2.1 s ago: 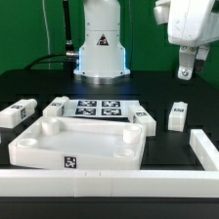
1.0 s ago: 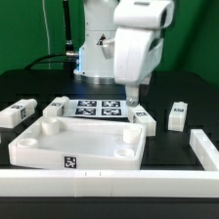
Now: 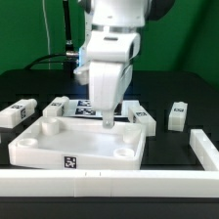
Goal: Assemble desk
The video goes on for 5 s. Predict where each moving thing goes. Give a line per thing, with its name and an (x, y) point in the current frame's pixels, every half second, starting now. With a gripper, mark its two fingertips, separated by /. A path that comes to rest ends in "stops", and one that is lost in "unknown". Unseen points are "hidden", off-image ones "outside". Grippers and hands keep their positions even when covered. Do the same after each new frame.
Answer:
white square tabletop: (82, 143) (82, 143) (82, 144) (83, 145) (88, 146) (93, 148) (112, 151) (130, 153) (139, 152) stops
gripper: (109, 127)/(115, 114) (104, 142)/(110, 127) (106, 137)/(108, 131) (107, 135)/(107, 134) (108, 136)/(108, 134) (112, 137)/(112, 136) (125, 140)/(125, 139) (144, 141)/(143, 140) (150, 141)/(149, 139) (151, 145)/(148, 135) (152, 143)/(147, 127)

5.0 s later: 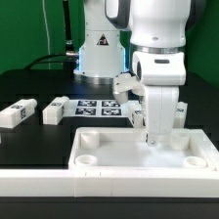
gripper: (152, 143)/(147, 127) (146, 120)/(149, 108) (149, 114)/(157, 103) (147, 108)/(170, 102) (147, 107)/(176, 103) (149, 103)/(183, 103) (152, 107)/(184, 109) (152, 107)/(186, 109) (159, 109)/(193, 108) (160, 110)/(193, 109) (161, 112)/(193, 113)

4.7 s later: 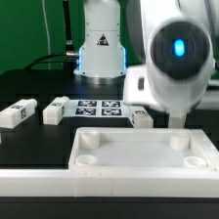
white table leg: (178, 116) hidden hidden hidden (178, 100) (180, 103) (183, 95) (186, 88) (186, 90) (184, 92) (183, 93)
gripper: (160, 106)/(192, 107) (162, 113)/(194, 114) (165, 117)/(197, 118) (175, 118)/(189, 118) (172, 103)/(187, 102) (172, 100)/(187, 99) (173, 86)/(190, 84) (177, 83)/(194, 80) (180, 64)/(199, 61) (176, 71)/(195, 68) (171, 63)/(190, 61)

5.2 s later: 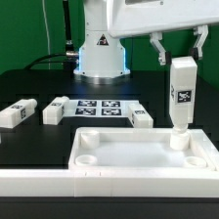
white table leg: (183, 94) (186, 94) (192, 97) (199, 104) (202, 109) (203, 114) (203, 121) (203, 125) stops
gripper: (171, 64)/(190, 62) (172, 62)/(192, 60) (181, 63)/(200, 62) (189, 67)/(208, 66) (193, 75)/(211, 73) (193, 79)/(211, 77) (192, 88)/(210, 86) (194, 91)/(212, 90) (195, 92)/(213, 90) (184, 93)/outside (185, 76)/outside

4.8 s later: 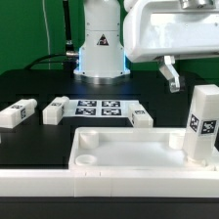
white table leg: (203, 126) (203, 126) (203, 126) (203, 126) (203, 126) (203, 126) (203, 126) (202, 126) (199, 126) (196, 125) (197, 124)
gripper: (184, 87)/outside (187, 65)/outside (183, 75)/outside (187, 81)/outside (190, 90)/outside (185, 97)/outside (190, 97)/outside (196, 96)/(215, 93) (193, 95)/(215, 94) (187, 94)/(209, 95) (195, 93)/(212, 96)

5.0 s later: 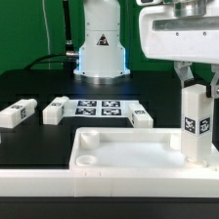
white table leg: (197, 124) (202, 125) (204, 125) (204, 125) (204, 125) (204, 125) (204, 125) (203, 125) (202, 125) stops
gripper: (195, 93)/(212, 96) (208, 93)/outside (200, 92)/outside (194, 94)/outside (190, 95)/outside (192, 99)/outside (202, 98)/outside (198, 98)/outside (197, 98)/outside (198, 97)/outside (200, 96)/(214, 99)

